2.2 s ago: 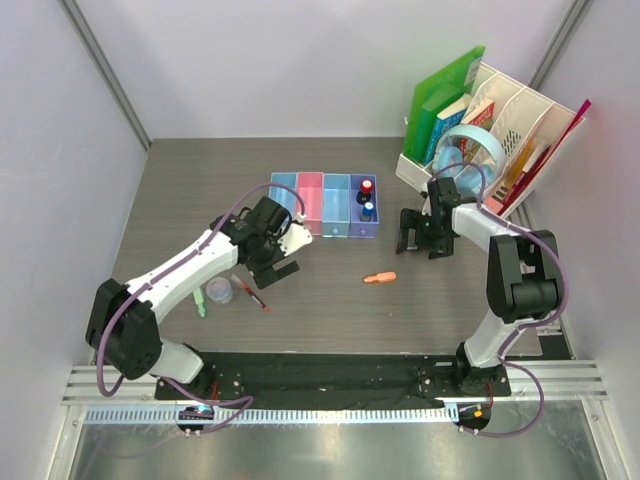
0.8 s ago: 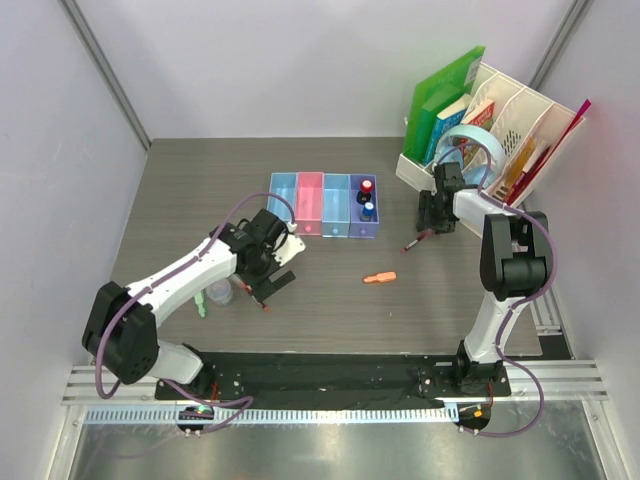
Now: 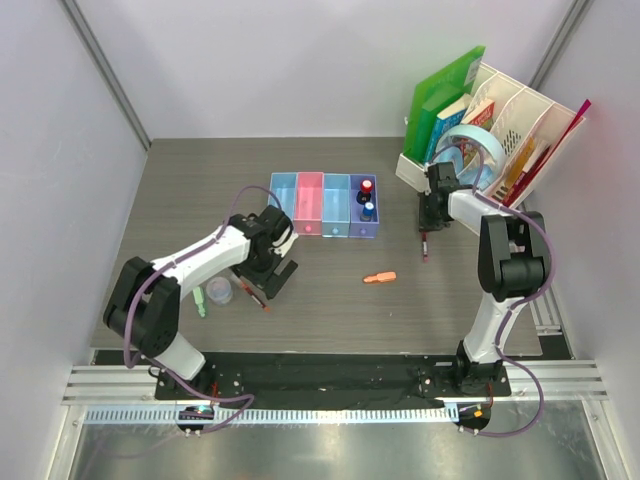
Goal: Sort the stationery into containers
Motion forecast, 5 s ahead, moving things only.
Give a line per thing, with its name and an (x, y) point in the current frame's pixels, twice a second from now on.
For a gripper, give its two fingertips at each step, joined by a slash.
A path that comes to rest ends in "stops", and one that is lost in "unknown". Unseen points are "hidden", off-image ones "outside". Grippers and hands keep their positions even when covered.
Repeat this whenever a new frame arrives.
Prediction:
dark red pen: (424, 240) (424, 216) (424, 209) (407, 193) (360, 186) (336, 194) (335, 200) (335, 205) stops
red pen with orange tip: (250, 292) (250, 292) (250, 292) (250, 292) (250, 294) (247, 291) (255, 276) (268, 228) (293, 212) (318, 197) (329, 191)
robot's left gripper: (242, 277)/(270, 296) (234, 282)/(266, 294) (232, 292)/(263, 301) (235, 289)/(266, 298) (242, 289)/(256, 293) (249, 291)/(250, 291) (260, 269)/(260, 269) (272, 221)/(272, 221) (292, 197)/(293, 197) (323, 193)/(323, 193) (335, 182)/(336, 182)
robot's right gripper: (424, 230)/(424, 230) (424, 207)/(424, 207) (424, 197)/(424, 197) (409, 182)/(410, 181) (352, 170)/(353, 170) (330, 180)/(331, 180) (329, 188)/(329, 188) (329, 196)/(341, 192) (347, 166)/(363, 161) (384, 211)/(400, 204) (390, 226)/(404, 218)

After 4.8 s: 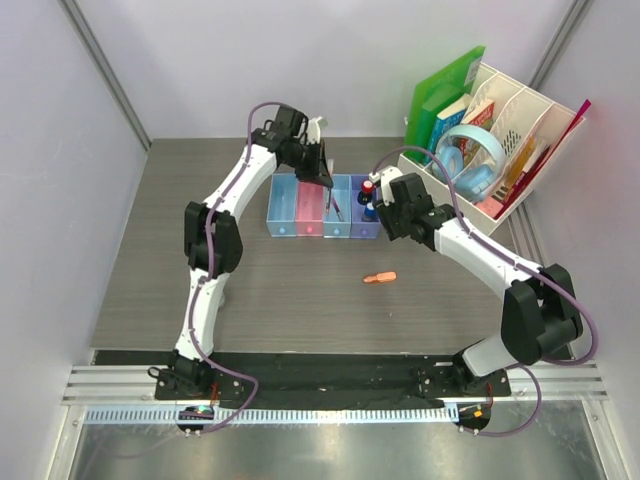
red pen with orange tip: (329, 187) (330, 196) (331, 205) stops
orange highlighter: (380, 277) (380, 277) (380, 277) (380, 277) (380, 276) (381, 272) (382, 272) (381, 268) (381, 265) (385, 253) (389, 240)
green highlighter: hidden hidden hidden (198, 302) (198, 302) (198, 302) (198, 302) (205, 300) (211, 299) (213, 298) (216, 296)
clear round paper clip tub: (211, 295) (211, 295) (211, 295) (211, 295) (211, 295) (211, 295) (212, 295) (219, 296) (225, 296) (230, 301) (234, 306)
robot's left gripper: (333, 185)/(333, 185) (334, 184)/(340, 184) (323, 190)/(340, 189) (216, 202)/(249, 214) (164, 260)/(198, 272) (159, 275)/(192, 287) (156, 283)/(184, 301) (170, 286)/(196, 302) (185, 274)/(211, 290) (200, 268)/(226, 283) (194, 286)/(221, 300)
robot's right gripper: (390, 227)/(405, 219) (386, 235)/(400, 226) (383, 258)/(395, 240) (387, 283)/(394, 254) (378, 289)/(383, 260) (377, 275)/(379, 263) (379, 272)/(380, 266) (379, 270)/(380, 263) (377, 265)/(379, 259) (364, 229)/(364, 229) (365, 209)/(371, 200)

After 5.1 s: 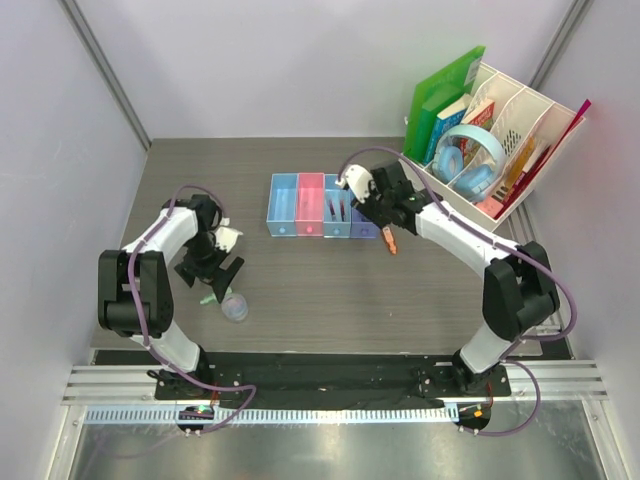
orange highlighter: (389, 239) (389, 239) (389, 239) (391, 240) (396, 236) (402, 218) (395, 183) (365, 169) (318, 184) (310, 199) (310, 209)
green highlighter: (216, 296) (216, 296) (216, 297) (216, 297) (216, 297) (216, 296) (215, 293) (222, 280) (250, 224) (269, 198) (286, 191)
robot's left gripper: (194, 287)/(221, 301) (197, 289)/(220, 306) (200, 285)/(220, 303) (199, 285)/(218, 305) (199, 286)/(214, 308) (205, 282)/(220, 307) (213, 288)/(220, 304) (217, 291)/(218, 295) (255, 209)/(258, 212) (272, 198)/(275, 201) (289, 187)/(292, 189)
robot's right gripper: (373, 215)/(380, 205) (396, 240)/(407, 230) (386, 245)/(401, 234) (385, 239)/(390, 235) (395, 233)/(401, 230) (401, 223)/(407, 220) (399, 198)/(406, 195) (357, 165)/(363, 161) (309, 184)/(314, 181) (304, 201)/(309, 198) (305, 195)/(321, 184)

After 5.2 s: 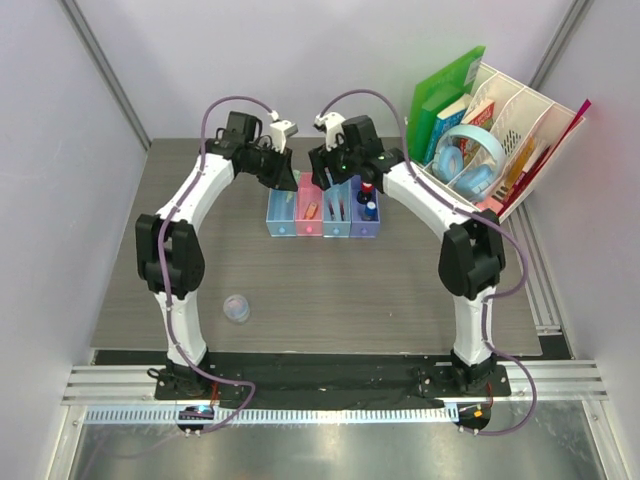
green highlighter: (292, 188) (307, 189) (307, 199) stops
clear round paper clip tub: (236, 308) (236, 308) (236, 308) (236, 308) (236, 308) (236, 308) hidden hidden hidden hidden (283, 197)
robot's left gripper: (293, 185)/(297, 187) (308, 186)/(312, 186) (306, 187)/(323, 191) (246, 220)/(265, 246) (228, 285)/(239, 315) (228, 298)/(238, 328) (237, 301)/(243, 317) (258, 207)/(269, 223) (287, 176)/(301, 186) (280, 185)/(293, 195) (277, 181)/(296, 196)
robot's right gripper: (314, 181)/(332, 169) (361, 176)/(383, 163) (364, 174)/(388, 161) (378, 215)/(405, 195) (389, 220)/(417, 198) (391, 223)/(420, 201) (391, 224)/(420, 202) (395, 222)/(424, 202) stops

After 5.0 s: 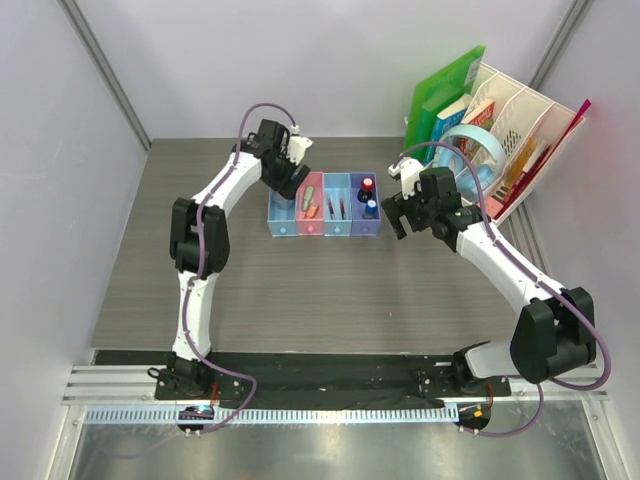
dark red pen: (342, 206) (343, 204) (343, 203) (343, 204) (344, 211) (346, 229) (346, 234) (344, 235) stops
red pen with orange tip: (331, 206) (331, 205) (331, 204) (331, 205) (332, 212) (333, 230) (333, 234) (331, 235) stops
orange highlighter: (311, 212) (312, 211) (313, 211) (313, 212) (313, 219) (314, 238) (314, 242) stops
green highlighter: (308, 198) (308, 197) (308, 197) (308, 198) (308, 205) (308, 223) (308, 226) stops
clear round paper clip tub: (283, 197) (284, 197) (284, 197) (284, 197) hidden hidden hidden hidden hidden (281, 228) (281, 228)
four-compartment pastel organizer: (324, 204) (325, 203) (326, 202) (326, 203) (327, 210) (328, 229) (327, 233) (325, 234) stops
red-capped ink bottle: (365, 190) (366, 188) (366, 186) (366, 186) (366, 192) (367, 204) hidden hidden hidden hidden (368, 222)
blue-capped ink bottle: (370, 209) (371, 207) (371, 205) (371, 205) hidden hidden hidden hidden hidden hidden (371, 243)
robot's left gripper: (277, 183)/(295, 197) (271, 171)/(295, 187) (242, 171)/(270, 186) (254, 196)/(279, 209) (265, 210)/(289, 224) (266, 236)/(288, 251) (266, 235)/(289, 251) (267, 237)/(289, 253) (265, 238)/(287, 255) (262, 220)/(288, 241) (217, 221)/(246, 238)
robot's right gripper: (395, 224)/(424, 206) (393, 223)/(422, 206) (376, 199)/(404, 184) (370, 205)/(397, 191) (368, 214)/(395, 201) (361, 240)/(387, 222) (363, 257)/(388, 236) (361, 262)/(383, 240) (360, 273)/(381, 249) (364, 267)/(383, 240) (400, 244)/(427, 220)

